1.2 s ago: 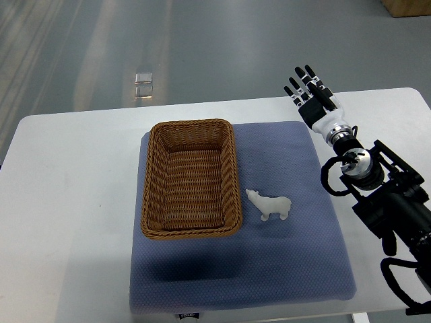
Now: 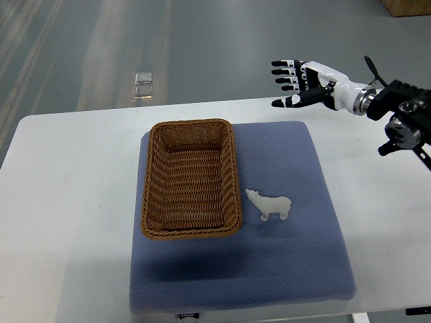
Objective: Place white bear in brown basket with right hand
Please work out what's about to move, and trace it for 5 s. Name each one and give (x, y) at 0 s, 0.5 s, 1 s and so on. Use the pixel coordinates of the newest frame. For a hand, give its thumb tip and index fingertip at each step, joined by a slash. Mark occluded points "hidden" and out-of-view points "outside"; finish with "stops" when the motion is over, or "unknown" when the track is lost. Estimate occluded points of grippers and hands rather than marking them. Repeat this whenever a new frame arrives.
white toy bear: (270, 205) (270, 205) (270, 205) (270, 205) (270, 205) (270, 205) (270, 205) (277, 197) (300, 129) (282, 88) (221, 108)
black and white robot hand: (273, 104)/(272, 63) (343, 139)/(312, 103) (317, 161)/(282, 121) (288, 195)/(263, 155) (275, 212)/(253, 172) (270, 216)/(251, 177) (268, 216)/(252, 188) (272, 206)/(263, 183) (295, 138)/(288, 115) (277, 98)/(270, 74) (215, 116)/(208, 94)

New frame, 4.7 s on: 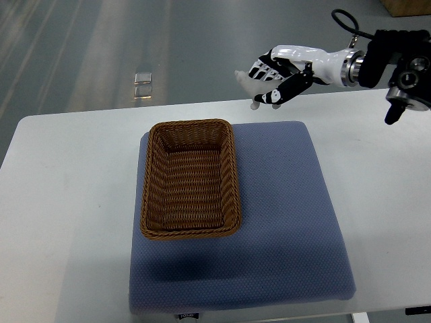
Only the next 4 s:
white toy bear: (261, 90) (193, 120) (171, 154) (175, 171) (177, 177) stops
black and white robot hand: (255, 99)/(249, 75) (188, 128)/(180, 107) (166, 161)/(158, 141) (169, 178)/(162, 159) (177, 185)/(165, 168) (188, 170)/(174, 145) (217, 117)/(217, 85) (250, 77)/(259, 45) (285, 73)/(285, 50)

